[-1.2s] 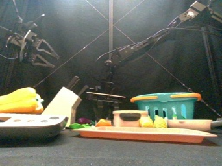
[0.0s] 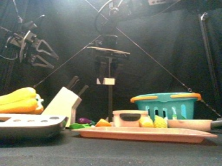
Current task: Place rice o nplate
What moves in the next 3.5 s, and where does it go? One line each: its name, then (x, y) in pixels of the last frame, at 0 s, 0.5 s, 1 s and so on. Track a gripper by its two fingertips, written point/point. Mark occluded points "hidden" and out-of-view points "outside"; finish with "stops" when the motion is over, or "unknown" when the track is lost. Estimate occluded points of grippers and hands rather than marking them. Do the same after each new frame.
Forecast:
white rice block: (106, 81) (115, 84) (124, 87) (133, 93) (141, 112) (146, 125) (148, 128) (148, 128)
right gripper: (101, 83)/(114, 82) (110, 86)/(124, 85) (118, 88)/(135, 89) (126, 95)/(145, 95) (132, 114)/(154, 115) (135, 126)/(161, 127) (133, 125)/(162, 128) (129, 107)/(154, 113)

